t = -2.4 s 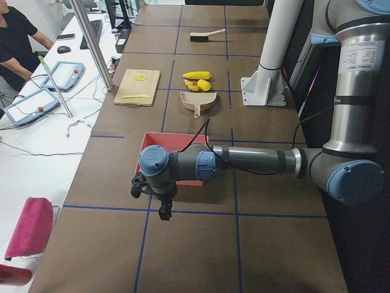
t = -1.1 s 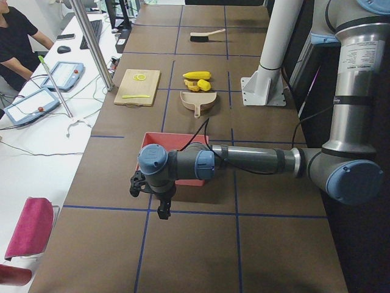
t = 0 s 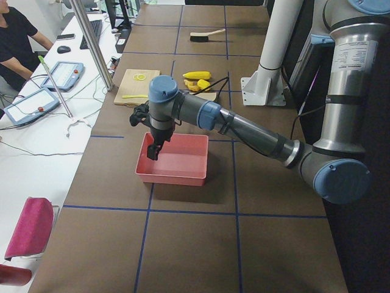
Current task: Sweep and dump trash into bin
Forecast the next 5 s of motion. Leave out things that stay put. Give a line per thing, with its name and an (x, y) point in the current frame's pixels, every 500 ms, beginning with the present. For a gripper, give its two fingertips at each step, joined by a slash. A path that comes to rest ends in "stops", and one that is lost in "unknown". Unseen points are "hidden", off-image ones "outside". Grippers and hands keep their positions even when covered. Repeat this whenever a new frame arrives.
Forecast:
robot's left gripper: (156, 157)/(168, 140) (164, 121)/(179, 109) (170, 109)/(186, 100) (175, 106)/(190, 98) (175, 107)/(190, 98) (175, 107)/(190, 99) (175, 107)/(190, 98) (175, 107)/(190, 98) (175, 106)/(190, 98) (179, 102)/(195, 94) (187, 96)/(203, 91)
robot's right gripper: (194, 3)/outside (193, 6)/(194, 3) (197, 13)/(198, 9) (203, 24)/(205, 19) (209, 31)/(211, 26) (213, 36)/(214, 30) (214, 37)/(215, 33) stops

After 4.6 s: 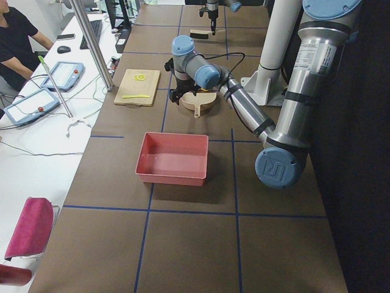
hand brush with black bristles: (204, 34) (203, 34) (202, 35) (201, 36) (201, 36) (200, 36) (200, 36) (200, 35) (200, 35) (201, 36) (202, 42)
robot's left gripper: (180, 100)/(196, 92) (188, 97)/(204, 93) (186, 102)/(202, 100) (185, 103)/(200, 102) (188, 108)/(203, 107) (190, 112)/(204, 111) (191, 113)/(205, 112) (194, 113)/(202, 113) (193, 114)/(199, 114) (194, 113)/(200, 113) (196, 111)/(201, 111)

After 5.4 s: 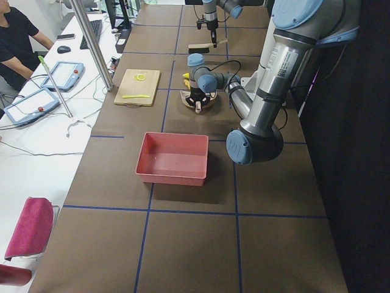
hand brush with black bristles: (204, 47) (205, 54) (207, 62) (208, 69) hidden hidden hidden hidden hidden hidden (199, 76)
yellow corn cob: (197, 75) (197, 75) (197, 75) (197, 78) (197, 82) (197, 86) stops
robot's right gripper: (216, 47)/(216, 45) (220, 57)/(220, 55) (220, 65)/(220, 62) (222, 71)/(222, 68) (222, 78)/(222, 76) (222, 84)/(222, 82) (222, 87)/(222, 85) (221, 85)/(221, 83) (218, 81)/(219, 79) stops

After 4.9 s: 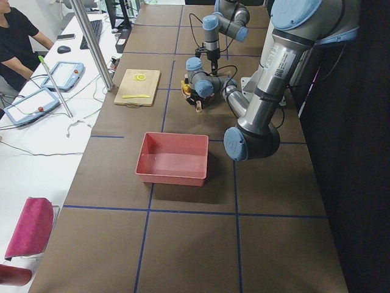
beige dustpan: (199, 92) (197, 91) (195, 90) (192, 89) (187, 86) (183, 83) (178, 90) (171, 109) (166, 127) (167, 140) (167, 153)
hand brush with black bristles: (200, 78) (199, 71) (197, 64) (196, 55) (196, 42) (193, 34) (192, 30) stops
yellow corn cob: (196, 86) (194, 85) (192, 83) (189, 82) (184, 80) (180, 77) (174, 84) (167, 103) (161, 121) (162, 134) (164, 146)
yellow toy potato: hidden hidden hidden (201, 84) (197, 83) (191, 82) (185, 90) (180, 109) (176, 126) (177, 139) (177, 152)
tan toy ginger root: (186, 89) (184, 88) (182, 86) (180, 85) (173, 86) (172, 82) (168, 90) (159, 114) (152, 135) (152, 146) (151, 158)
robot's left gripper: (197, 108)/(202, 108) (198, 107)/(203, 106) (198, 105)/(203, 104) (193, 104)/(198, 104) (189, 107)/(195, 106) (192, 101)/(198, 99) (194, 103)/(200, 101) (190, 125)/(195, 121) (195, 143)/(199, 137) (199, 153)/(202, 146) (197, 168)/(201, 162)
robot's right gripper: (217, 79)/(217, 77) (216, 72)/(216, 70) (214, 65)/(214, 63) (210, 57)/(210, 55) (209, 44)/(210, 42) (208, 36)/(208, 34) (205, 31)/(204, 29) stops

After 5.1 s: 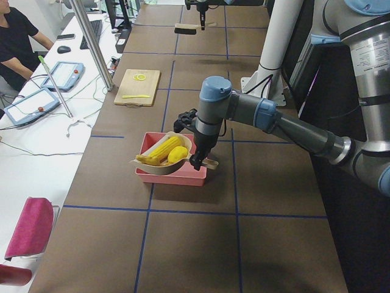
beige dustpan: (168, 157) (169, 166) (172, 168) (177, 170) (179, 171) (177, 163) (172, 136) (167, 112) (170, 109) (172, 106) (176, 102)
hand brush with black bristles: (191, 28) (191, 28) (191, 28) (191, 28) (191, 28) (192, 28) (196, 30) (199, 31) (200, 33) stops
yellow toy potato: (177, 155) (181, 158) (178, 159) (173, 159) (170, 159) (168, 160) (168, 163) stops
tan toy ginger root: (151, 161) (157, 163) (172, 163) (187, 163) (197, 163) stops
robot's left gripper: (197, 171)/(201, 166) (197, 175)/(201, 171) (202, 174)/(207, 171) (207, 175)/(213, 173) (206, 172)/(212, 170) (196, 154)/(202, 153) (186, 131)/(192, 130) (185, 119)/(192, 117) (186, 115)/(192, 114) (186, 114)/(192, 113) (189, 109)/(195, 108)
robot's right gripper: (204, 30)/(204, 28) (204, 30)/(204, 28) (204, 30)/(204, 28) (204, 30)/(204, 28) (205, 30)/(205, 28) (207, 29)/(207, 27) (211, 30)/(211, 28) (212, 32)/(212, 30) (211, 34)/(211, 33) stops

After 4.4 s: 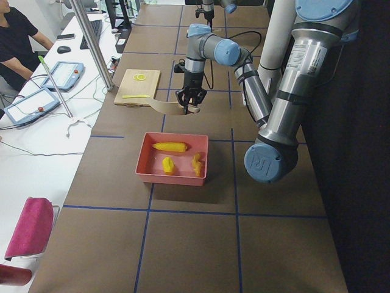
beige dustpan: (172, 107) (175, 103) (178, 99) (183, 98) (187, 99) (191, 100) (192, 101) stops
robot's left gripper: (186, 114)/(192, 113) (188, 109)/(194, 108) (191, 107)/(197, 106) (190, 109)/(196, 109) (193, 111)/(199, 111) (190, 113)/(195, 113) (192, 114)/(197, 114) (192, 113)/(197, 113) (190, 112)/(199, 112) (186, 109)/(201, 108) (185, 100)/(201, 98)
robot's right gripper: (211, 35)/(212, 33) (211, 36)/(212, 33) (208, 34)/(209, 28) (199, 25)/(202, 20) (196, 21)/(199, 17) stops

